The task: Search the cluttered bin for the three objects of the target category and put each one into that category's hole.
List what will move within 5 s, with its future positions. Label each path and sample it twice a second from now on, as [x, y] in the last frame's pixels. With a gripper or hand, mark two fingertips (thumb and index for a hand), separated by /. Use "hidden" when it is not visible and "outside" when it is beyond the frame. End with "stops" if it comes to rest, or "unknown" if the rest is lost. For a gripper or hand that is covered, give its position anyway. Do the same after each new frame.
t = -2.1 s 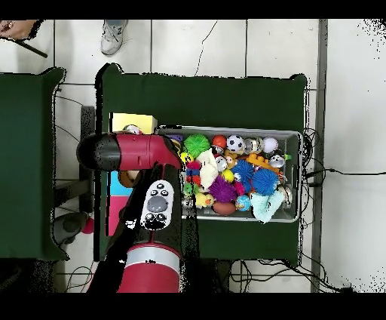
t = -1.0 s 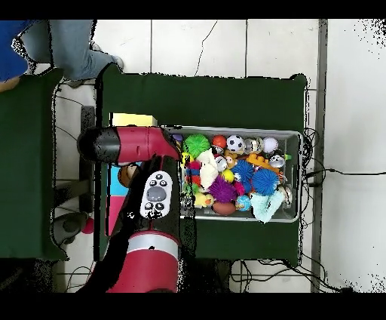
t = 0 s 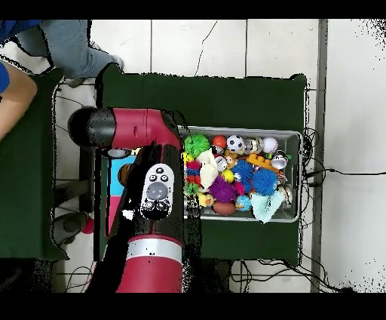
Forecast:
human hand: outside [0, 196]/[0, 206] outside [1, 214]/[1, 223] outside [1, 177]/[1, 186] [1, 178]/[3, 185] outside outside outside [0, 130]/[1, 139]
gripper: [134, 138]/[134, 138] [149, 122]/[149, 122] [184, 118]/[184, 118] [208, 118]/[208, 118] [224, 120]/[224, 120] [233, 121]/[233, 121] [234, 116]/[248, 115] [241, 119]/[255, 117] [255, 126]/[269, 123] [265, 135]/[278, 132] [261, 143]/[274, 140]

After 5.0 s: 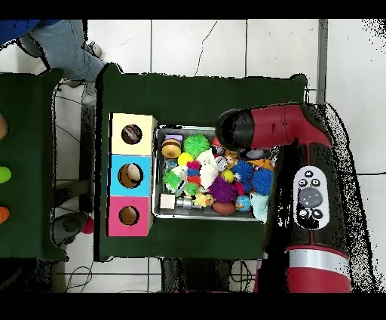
large blue spiky ball: [265, 181] [265, 181] [265, 181] [265, 181] [265, 181] [265, 181] [265, 181] [265, 181] [264, 185] [263, 189] [260, 188]
gripper: [262, 142]/[275, 138] [259, 147]/[271, 146] [253, 155]/[265, 153] [246, 171]/[258, 169] [253, 173]/[264, 170] [264, 166]/[275, 162] [265, 164]/[276, 160] [266, 170]/[277, 167] [264, 179]/[275, 176] [261, 183]/[265, 183] [257, 183]/[257, 183]

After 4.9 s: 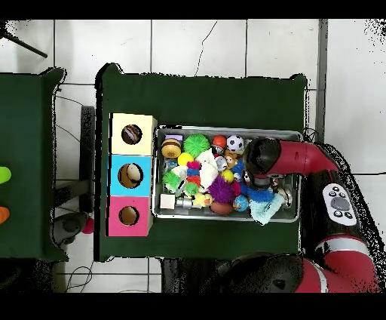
large blue spiky ball: [261, 188] [251, 185] [243, 183] [234, 181] [220, 181] [214, 178] [207, 174] [202, 172] [196, 172] [187, 172] hidden
white cloth: [207, 169] [206, 169] [206, 169] [205, 169] [201, 169] [197, 170] [191, 168] [187, 169] [184, 172] [182, 177] [180, 178]
purple spiky ball: [221, 190] [220, 190] [219, 190] [218, 190] [208, 191] [205, 191] [204, 190] [203, 189] [209, 188] [209, 193] [209, 193]
small silver can: [221, 163] [220, 162] [217, 161] [216, 159] [213, 158] [212, 158] [208, 153] [205, 151] stops
gripper: [257, 184]/[257, 184] [244, 178]/[244, 178] [231, 176]/[231, 176] [219, 176]/[219, 176] [208, 175]/[208, 175] [202, 177]/[202, 177] [195, 170]/[195, 170] [188, 167]/[188, 167] [181, 164]/[181, 164] [172, 168]/[172, 168] [166, 168]/[166, 168]

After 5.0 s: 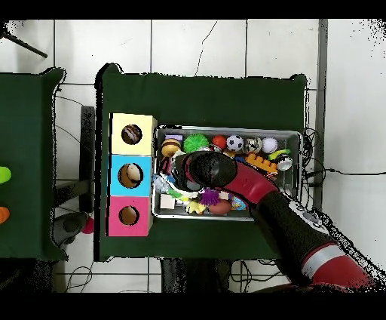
large blue spiky ball: hidden hidden [193, 138] [185, 139] stops
white cloth: [180, 178] [181, 178] [185, 178] [187, 178] [187, 176] [188, 174] [188, 173] [186, 173] [186, 173] [185, 173] [182, 174]
gripper: [166, 168]/[166, 168] [167, 167]/[168, 167] [173, 164]/[184, 164] [184, 157]/[196, 155] [197, 165]/[208, 163] [206, 176]/[217, 173] [202, 186]/[213, 184] [195, 187]/[206, 186] [197, 179]/[198, 179] [195, 173]/[195, 173] [186, 166]/[186, 166]

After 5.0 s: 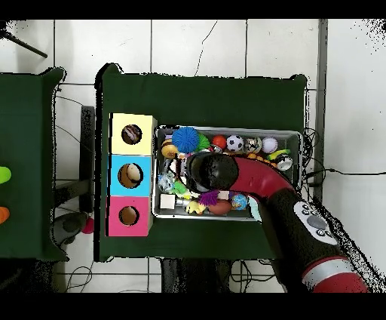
gripper: [186, 166]/[186, 166] [171, 164]/[171, 164] [155, 154]/[155, 154] [157, 140]/[157, 140] [156, 128]/[156, 128] [151, 122]/[151, 122] [144, 121]/[144, 121] [141, 126]/[141, 126] [128, 136]/[128, 136] [120, 135]/[120, 135] [114, 135]/[114, 135]

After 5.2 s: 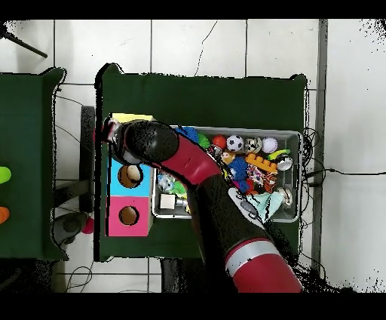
gripper: [115, 135]/[115, 135] [115, 137]/[115, 137] [115, 139]/[120, 140] [118, 141]/[131, 144] [122, 139]/[135, 141] [132, 135]/[132, 135] [134, 135]/[134, 135] [141, 133]/[141, 133] [139, 130]/[139, 130] stops

